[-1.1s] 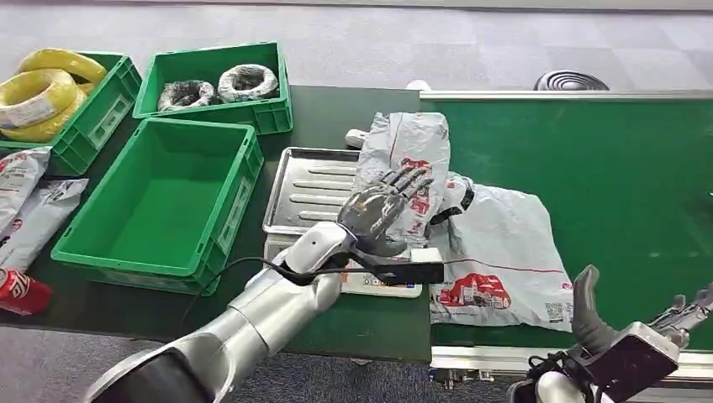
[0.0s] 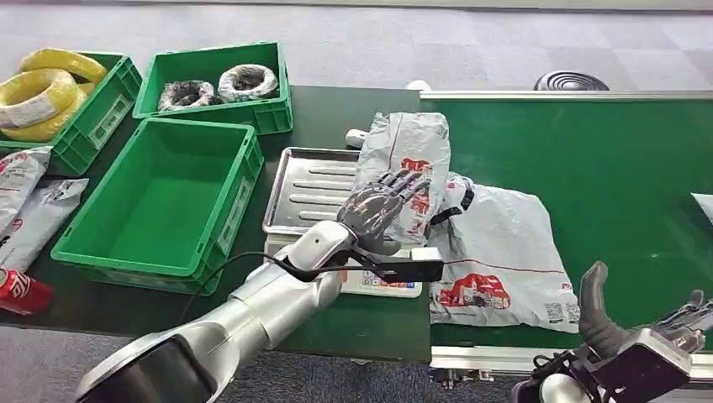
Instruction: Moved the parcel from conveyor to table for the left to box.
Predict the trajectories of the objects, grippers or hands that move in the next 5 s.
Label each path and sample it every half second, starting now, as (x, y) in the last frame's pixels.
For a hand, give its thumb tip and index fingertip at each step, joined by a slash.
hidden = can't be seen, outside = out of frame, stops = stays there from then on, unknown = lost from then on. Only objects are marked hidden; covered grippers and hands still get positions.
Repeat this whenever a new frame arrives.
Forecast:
flat white parcel with red print: (707, 209) (705, 216) (703, 227) (702, 235) (701, 242) (700, 247) (698, 252) (695, 257) (691, 261) (686, 263) (679, 264)
left robot hand: (399, 247)/(429, 183) (399, 254)/(428, 189) (392, 264)/(426, 203) (392, 265)/(419, 208) (390, 260)/(410, 218) (388, 252)/(399, 229) (376, 236)/(386, 214) (344, 205)/(355, 182) (319, 201)/(334, 162) (344, 233)/(361, 178) (375, 251)/(382, 213)
right robot hand: (600, 264)/(699, 293) (607, 261)/(704, 289) (605, 256)/(704, 283) (603, 254)/(702, 280) (600, 253)/(698, 277) (596, 250)/(693, 274) (596, 250)/(693, 274) (598, 250)/(694, 274) (596, 250)/(692, 273) (591, 248)/(686, 270) (587, 248)/(681, 268)

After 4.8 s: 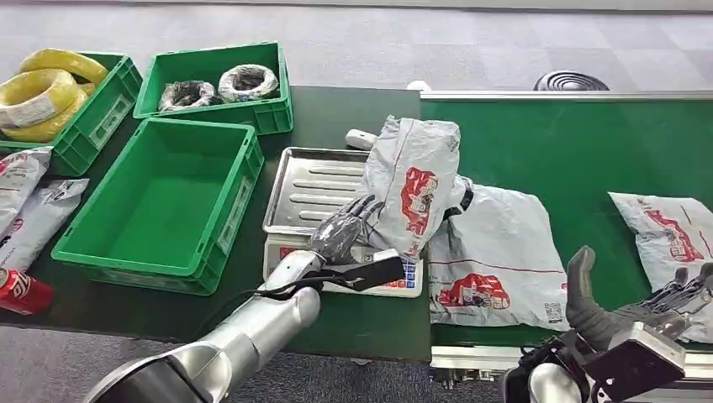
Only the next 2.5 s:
small white parcel with red print: (411, 185) (410, 185) (387, 185) (327, 152) (279, 131) (236, 123)
flat white parcel with red print: (682, 264) (675, 264) (668, 264) (660, 264) (652, 264) (643, 263)
left robot hand: (372, 253)/(383, 205) (379, 248)/(380, 225) (370, 238)/(372, 220) (311, 177)/(314, 156) (249, 142)/(252, 119) (192, 128)/(194, 107)

